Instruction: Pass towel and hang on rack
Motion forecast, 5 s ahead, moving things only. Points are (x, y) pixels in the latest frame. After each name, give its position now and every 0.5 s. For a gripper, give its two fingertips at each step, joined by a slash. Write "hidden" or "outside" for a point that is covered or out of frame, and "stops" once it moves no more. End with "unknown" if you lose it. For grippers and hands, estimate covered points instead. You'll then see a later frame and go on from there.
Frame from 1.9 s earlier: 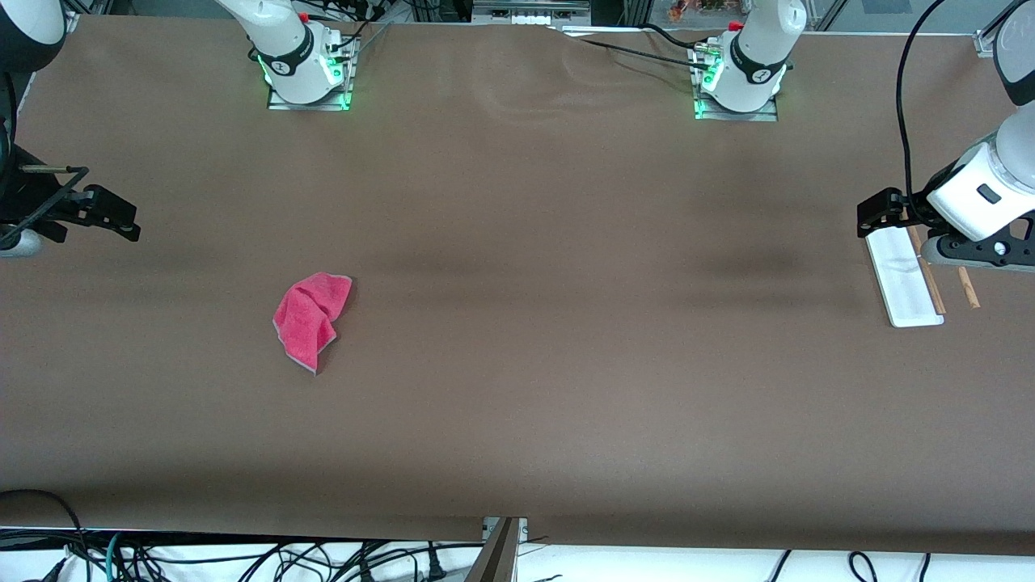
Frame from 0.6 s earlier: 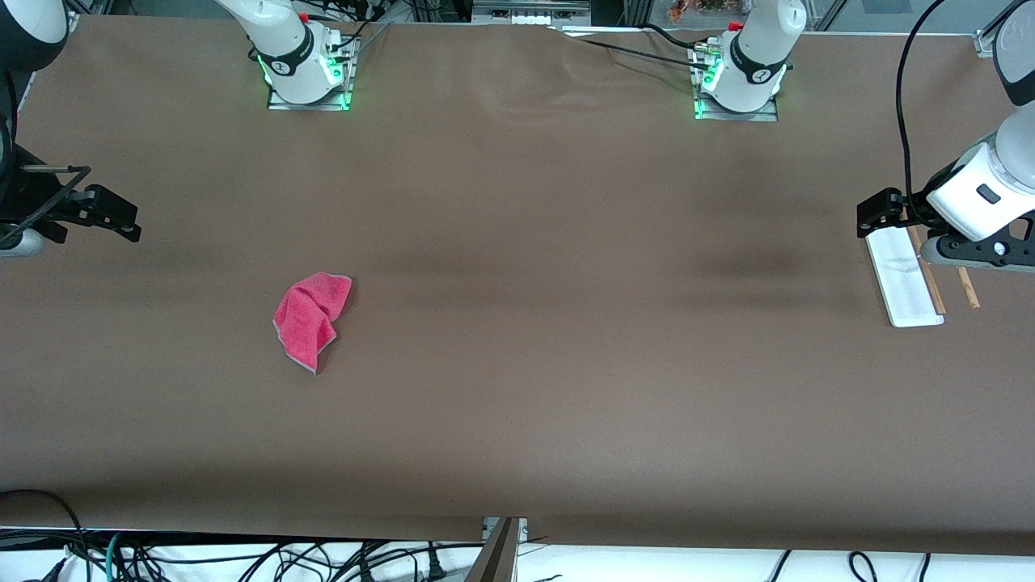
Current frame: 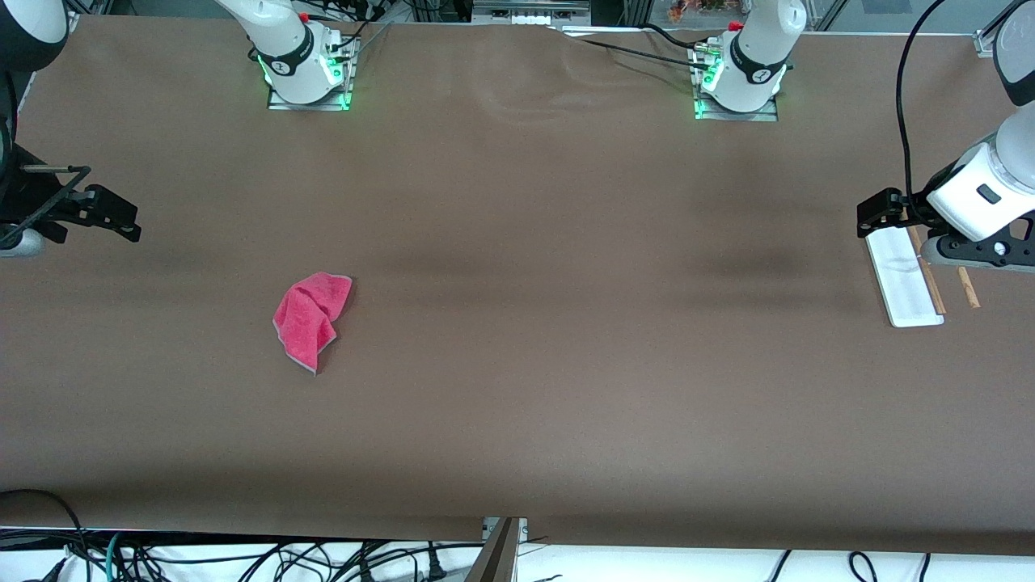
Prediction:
robot's right gripper: (66, 237)/(134, 236) (66, 237)/(134, 236) (73, 250)/(140, 249) (133, 318)/(192, 316) (229, 382)/(280, 374) (278, 391)/(322, 383) (294, 385)/(336, 378) (302, 376)/(344, 369) (296, 364)/(337, 356) (305, 356)/(318, 354) (310, 353)/(311, 353)

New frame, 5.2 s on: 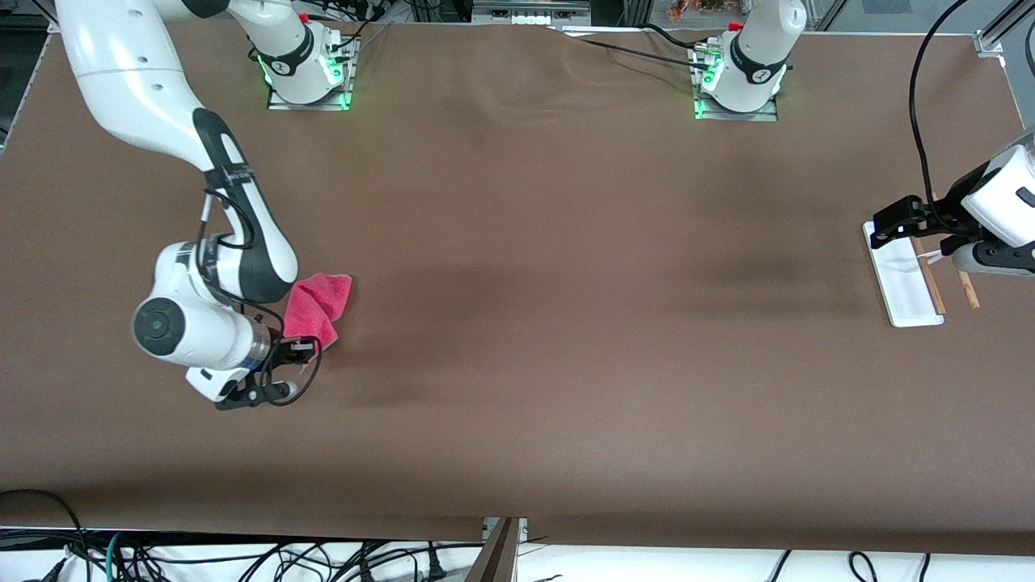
pink towel: (315, 314) (309, 349) (361, 365) (430, 335) (499, 303) (569, 272) (585, 264) (598, 258) stops
robot's left gripper: (875, 242)/(940, 247) (875, 242)/(940, 248) (871, 245)/(936, 251) (865, 254)/(927, 259) (864, 255)/(926, 261) (845, 266)/(904, 274) (794, 267)/(839, 289) (742, 283)/(769, 320) (679, 288)/(695, 332) (628, 279)/(639, 325) (608, 281)/(617, 318)
robot's right gripper: (303, 358)/(303, 358) (272, 361)/(273, 361) (344, 336)/(345, 336) (458, 303)/(459, 303) (554, 264)/(555, 264) (593, 241)/(594, 241) (615, 225)/(616, 224) stops

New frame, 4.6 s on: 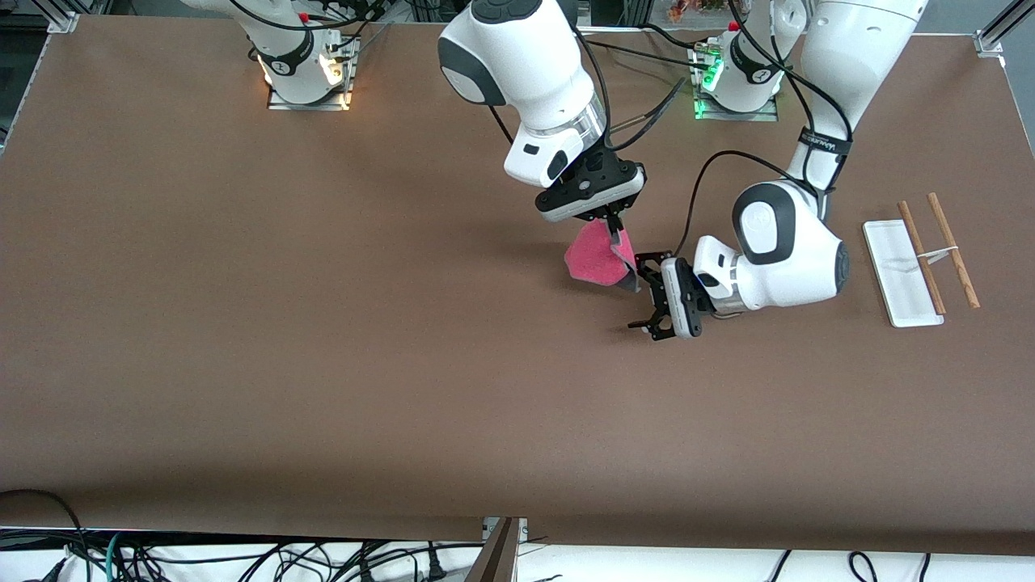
pink towel: (600, 257) (597, 260) (600, 265) (641, 291) (733, 281) (855, 263) (906, 250) (922, 245) (934, 243) stops
robot's left gripper: (619, 277)/(629, 324) (608, 287)/(614, 315) (615, 305)/(616, 306) (647, 300)/(648, 301) (759, 264)/(759, 265) (890, 237)/(891, 238) (958, 231)/(958, 232) (999, 225)/(999, 226) (1016, 223)/(1016, 224) (1029, 218)/(1029, 219) (1024, 218)/(1024, 219)
robot's right gripper: (617, 228)/(618, 227) (617, 228)/(618, 228) (617, 229)/(618, 228) (602, 235)/(627, 227) (498, 285)/(557, 273) (358, 335)/(419, 328) (160, 362)/(227, 363) (90, 288)/(153, 296) (66, 240)/(130, 250) (54, 225)/(121, 231) (51, 223)/(117, 227)

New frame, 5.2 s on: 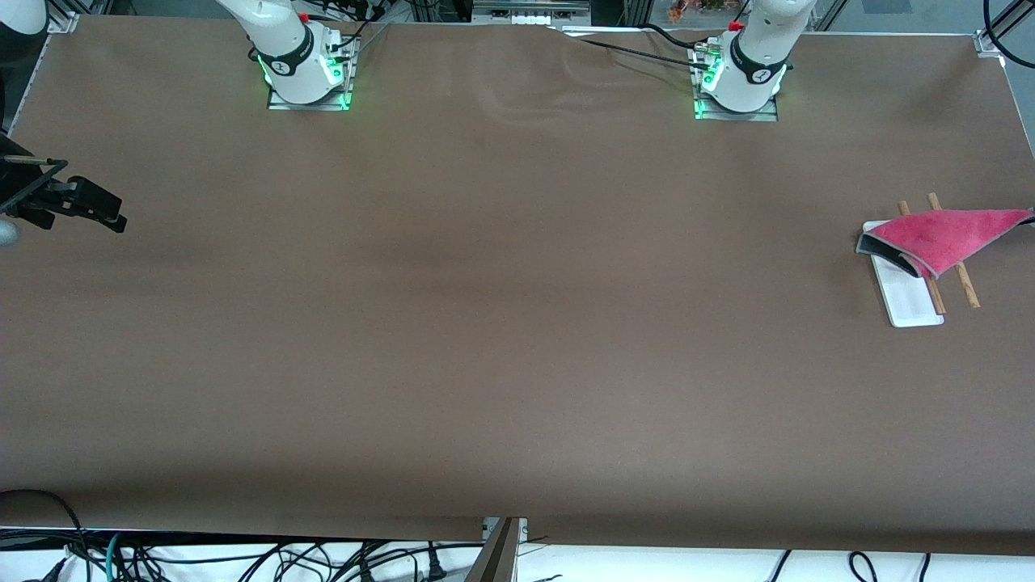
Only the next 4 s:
robot's left gripper: (1016, 222)/(1017, 223) (1002, 223)/(1006, 236) (993, 219)/(1003, 247) (1012, 237)/(1033, 277) outside outside (1032, 288)/outside (967, 253)/(1033, 283) (897, 224)/(959, 233)
robot's right gripper: (54, 223)/(120, 226) (65, 226)/(132, 227) (74, 227)/(141, 227) stops

